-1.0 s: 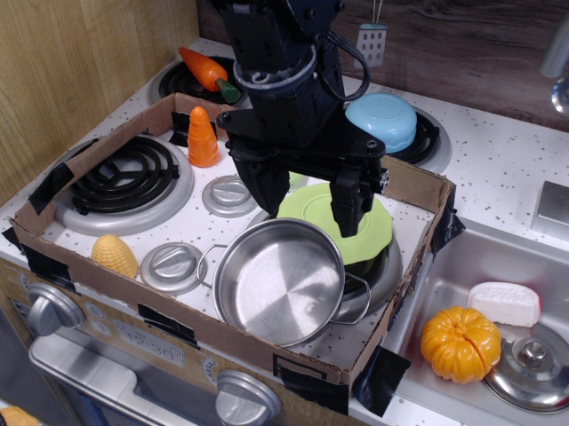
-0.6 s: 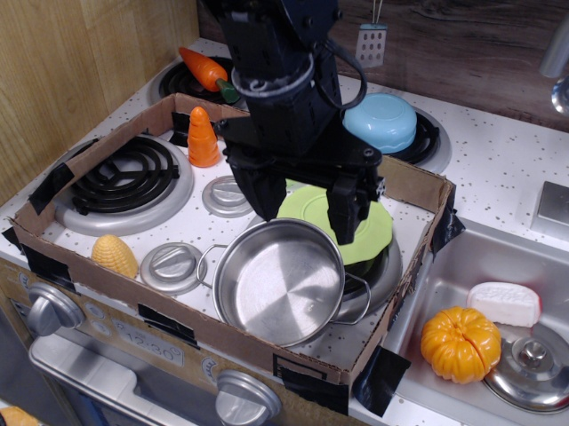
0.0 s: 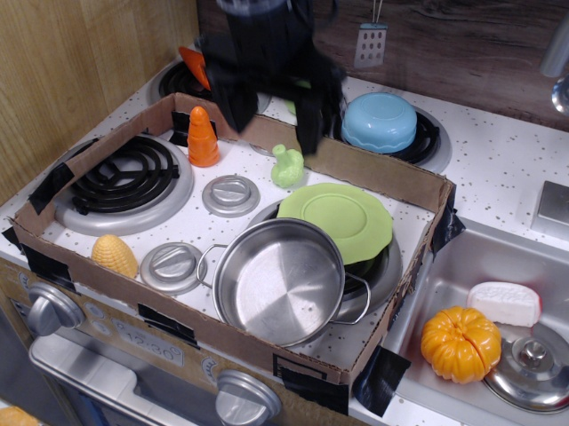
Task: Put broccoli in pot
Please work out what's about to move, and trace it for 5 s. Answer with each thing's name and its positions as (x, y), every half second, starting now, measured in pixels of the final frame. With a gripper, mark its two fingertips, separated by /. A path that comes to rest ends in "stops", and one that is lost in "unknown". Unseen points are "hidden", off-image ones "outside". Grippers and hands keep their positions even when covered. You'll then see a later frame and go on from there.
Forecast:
green toy broccoli: (287, 167) (287, 167) (287, 167) (287, 167) (287, 167) (285, 165) (283, 168) (283, 140) (263, 134) (281, 188) (281, 128)
black robot gripper: (238, 131)/(309, 154) (260, 143)/(322, 163) (260, 150)/(316, 168) (257, 140)/(309, 157) (260, 138)/(310, 153) (255, 165)/(307, 179) (261, 175)/(303, 186) (264, 147)/(302, 159) (242, 143)/(284, 154) (253, 197)/(306, 209) (247, 137)/(305, 156)

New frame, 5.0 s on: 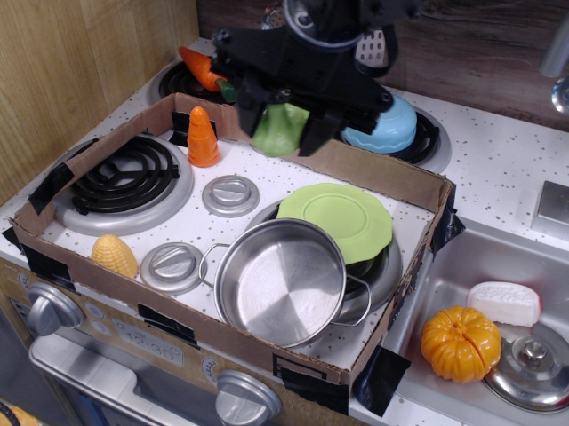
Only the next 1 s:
green toy broccoli: (281, 128) (282, 286) (260, 320)
black robot gripper: (247, 137)/(305, 156) (240, 179)/(318, 198) (237, 193)/(320, 212)

